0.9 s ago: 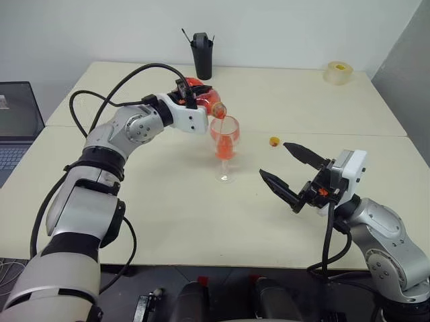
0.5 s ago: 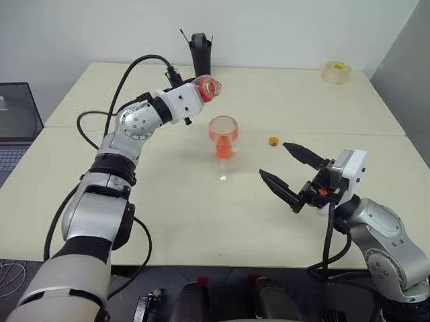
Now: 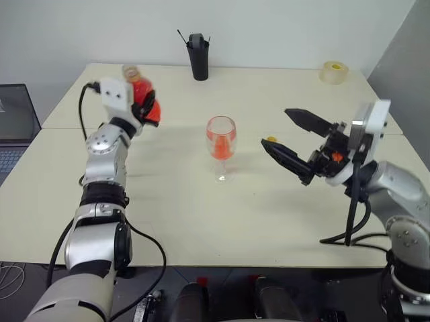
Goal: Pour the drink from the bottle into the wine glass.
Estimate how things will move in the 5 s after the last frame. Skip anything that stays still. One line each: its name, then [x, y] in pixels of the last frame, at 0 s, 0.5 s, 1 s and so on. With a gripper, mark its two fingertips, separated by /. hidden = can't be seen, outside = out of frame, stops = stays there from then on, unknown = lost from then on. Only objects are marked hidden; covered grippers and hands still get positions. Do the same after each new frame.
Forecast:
plastic bottle of red drink: [143, 98] [135, 122] [145, 125] [165, 112] [179, 103] [193, 97] [195, 93] [196, 89] [193, 91] [191, 91] [166, 111]
left gripper: [154, 91]/[130, 93] [145, 115]/[123, 118] [155, 122]/[134, 121] [175, 114]/[158, 108] [189, 99]/[176, 106] [203, 87]/[192, 104] [205, 82]/[194, 101] [206, 78]/[196, 98] [204, 80]/[194, 99] [202, 80]/[192, 100] [177, 103]/[159, 110]
right gripper: [261, 140]/[284, 111] [236, 138]/[255, 109] [226, 136]/[244, 109] [229, 142]/[247, 116] [234, 157]/[253, 133] [237, 169]/[257, 147] [236, 168]/[257, 146] [236, 167]/[256, 144] [236, 166]/[257, 144] [236, 165]/[256, 144] [215, 138]/[237, 113]

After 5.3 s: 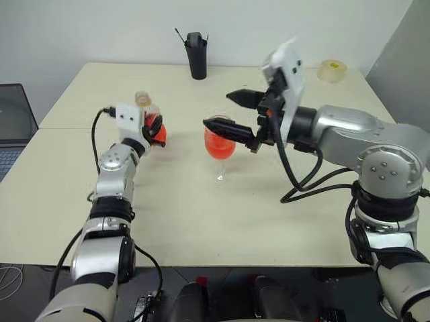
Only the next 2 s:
plastic bottle of red drink: [151, 122] [147, 135] [146, 135] [149, 135] [153, 135]
left gripper: [161, 116]/[139, 117] [163, 133]/[134, 132] [162, 138]/[129, 136] [150, 138]/[123, 129] [141, 135]/[120, 116]
right gripper: [202, 121]/[226, 95] [202, 132]/[223, 106] [204, 133]/[225, 106] [230, 133]/[250, 107] [267, 137]/[284, 112]

